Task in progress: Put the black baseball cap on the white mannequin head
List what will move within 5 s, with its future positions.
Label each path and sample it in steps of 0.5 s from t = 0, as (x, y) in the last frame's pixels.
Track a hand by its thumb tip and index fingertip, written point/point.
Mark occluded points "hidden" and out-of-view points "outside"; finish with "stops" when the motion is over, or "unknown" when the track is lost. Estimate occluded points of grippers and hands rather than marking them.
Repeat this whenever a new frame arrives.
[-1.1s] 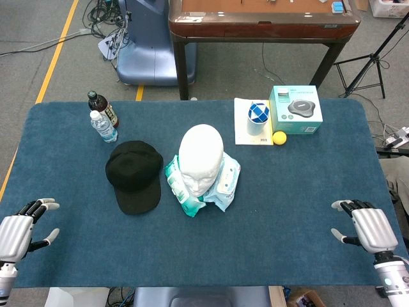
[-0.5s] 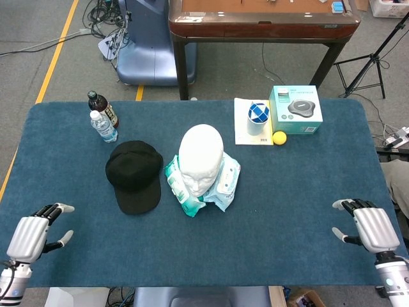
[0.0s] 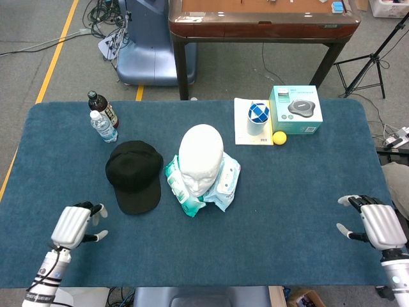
black baseball cap: (135, 176) (135, 176) (135, 176) (135, 176) (135, 176) (134, 173) (132, 162) (132, 158) (131, 156) (130, 152) (128, 148)
left robot hand: (107, 232)/(105, 216) (129, 227)/(128, 214) (138, 223)/(136, 210) (139, 220)/(137, 208) (139, 217)/(136, 206) (136, 210)/(132, 200) (131, 197)/(127, 182) (130, 191)/(125, 176) (129, 188)/(123, 176) (125, 182)/(123, 174) (122, 177)/(120, 173)

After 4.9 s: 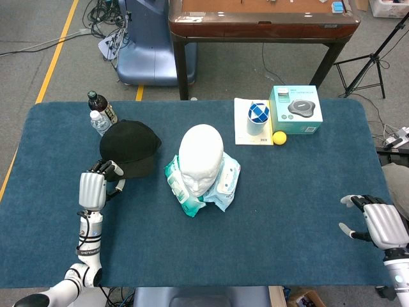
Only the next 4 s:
black baseball cap: (129, 149) (122, 146) (123, 132) (162, 126) (199, 139) (197, 165) stops
left robot hand: (123, 178)/(122, 174) (115, 171)/(113, 168) (115, 162)/(112, 158) (151, 162)/(151, 155) (184, 175)/(185, 168) (173, 197)/(183, 180) (142, 197)/(150, 172) (79, 204)/(81, 180) (52, 219)/(49, 194)
right robot hand: (339, 224)/(341, 201) (339, 224)/(340, 201) (339, 223)/(341, 201) (343, 222)/(345, 200) (347, 221)/(350, 198) (346, 221)/(348, 198) (342, 225)/(343, 202) (341, 225)/(342, 203) (339, 223)/(340, 200)

